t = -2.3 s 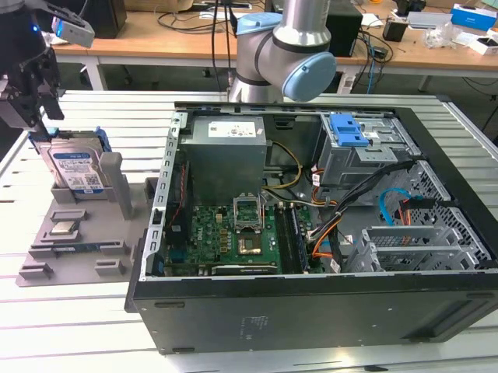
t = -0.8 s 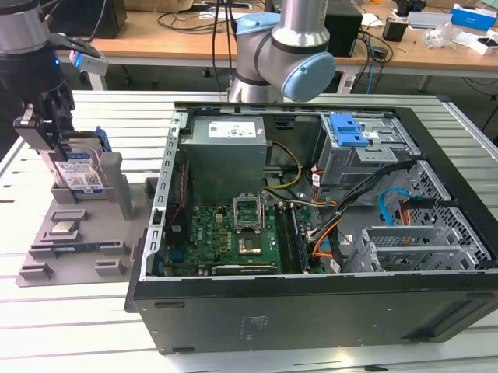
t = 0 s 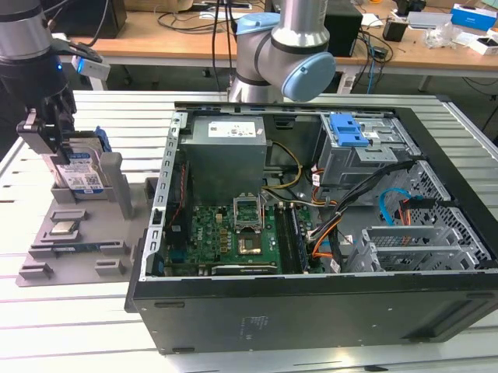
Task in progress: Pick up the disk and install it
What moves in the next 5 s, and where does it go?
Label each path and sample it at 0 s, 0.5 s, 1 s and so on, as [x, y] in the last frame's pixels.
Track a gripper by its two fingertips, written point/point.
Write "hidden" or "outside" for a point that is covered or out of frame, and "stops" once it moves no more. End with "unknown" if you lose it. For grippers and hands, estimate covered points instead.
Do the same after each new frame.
hard drive in blue caddy: [78, 166] [78, 165] [78, 164] [78, 163] [77, 161] [75, 156] [73, 152] [71, 148] [70, 145] [67, 141] [65, 137]
black two-finger gripper: [62, 165]/[73, 143] [63, 164]/[72, 146] [64, 163]/[70, 149] [65, 162]/[69, 153] [64, 159]/[67, 151] [61, 154]/[65, 147] [59, 149]/[63, 142] [57, 145]/[60, 138] [55, 141]/[59, 134] [53, 136]/[56, 129] [50, 131]/[54, 124]

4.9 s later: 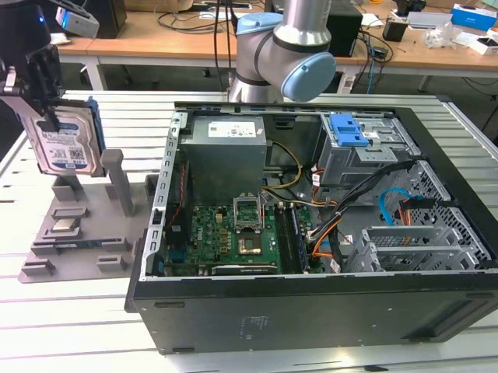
hard drive in blue caddy: [65, 138] [63, 134] [60, 130] [58, 125] [55, 119] [53, 113] [50, 106] [47, 99] [44, 93] [42, 87] [39, 81]
black two-finger gripper: [51, 132]/[54, 125] [48, 128]/[52, 121] [46, 123]/[50, 116] [43, 117]/[47, 111] [41, 111]/[45, 105] [37, 104]/[42, 98] [33, 96]/[37, 89] [29, 88]/[34, 83] [26, 82]/[31, 76] [23, 75]/[28, 70] [20, 69]/[25, 64]

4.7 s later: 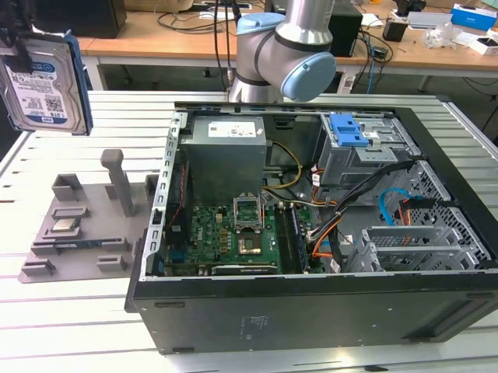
hard drive in blue caddy: [40, 85] [38, 78] [35, 72] [33, 65] [29, 58] [25, 47] [20, 37] [17, 28] [25, 28] [34, 27] [42, 27]
black two-finger gripper: [22, 73]/[27, 68] [19, 66]/[24, 61] [16, 59]/[21, 55] [12, 52]/[18, 48] [8, 44]/[14, 40] [3, 34]/[9, 30] outside outside outside outside [23, 10]/[30, 8]

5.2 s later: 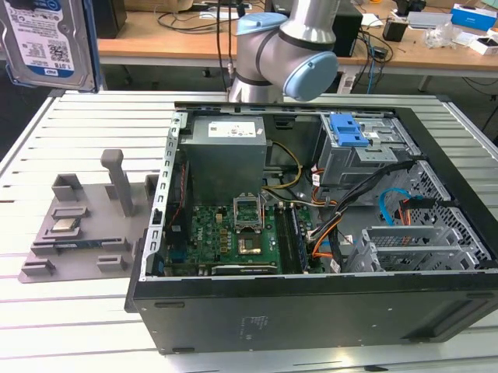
hard drive in blue caddy: [45, 27] [68, 28] [92, 28] [113, 29] [132, 29] [151, 30] [172, 30] [190, 30] [207, 31] [225, 32] [246, 32]
black two-finger gripper: [23, 10]/[30, 8] [49, 11]/[54, 8] [75, 11]/[80, 9] [99, 12]/[103, 10] [120, 13]/[123, 11] [141, 14]/[143, 11] [162, 14]/[164, 11] [182, 15]/[184, 12] [201, 15]/[201, 12] [221, 16]/[222, 13] [244, 17]/[243, 14]

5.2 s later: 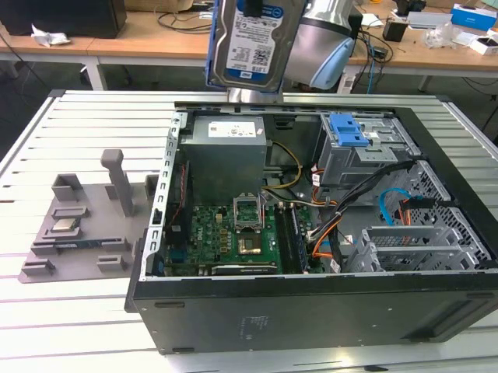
hard drive in blue caddy: [254, 33] [271, 33] [288, 33] [305, 34] [322, 34] [339, 34] [356, 35] [365, 35] [378, 36] [382, 37] [384, 40]
black two-finger gripper: [253, 17]/[252, 14] [271, 18]/[270, 15] [290, 19]/[288, 16] [308, 20]/[306, 16] [327, 20]/[324, 17] [346, 21]/[343, 18] [365, 22]/[361, 19] [374, 22]/[370, 19] [388, 22]/[384, 19] [393, 24]/[388, 21] [395, 26]/[391, 22]

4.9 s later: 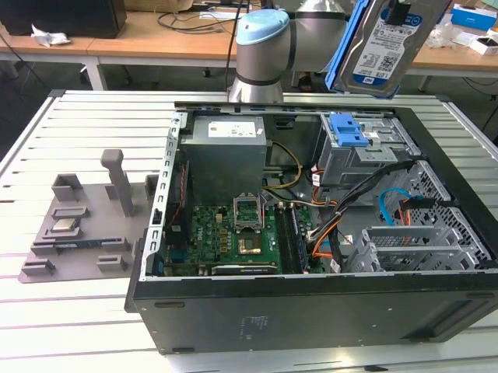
hard drive in blue caddy: [384, 39] [387, 43] [390, 47] [394, 51] [398, 55] [403, 63] [408, 69] [413, 73] [422, 83] [430, 93] [439, 103]
black two-finger gripper: [395, 25]/[390, 22] [398, 28]/[393, 25] [402, 32]/[397, 28] [405, 36]/[400, 32] [409, 40]/[404, 36] [417, 47]/[411, 42] [422, 52]/[416, 47] [426, 57]/[420, 51] [436, 66]/[429, 60] [446, 76]/[438, 70] [456, 86]/[448, 79]

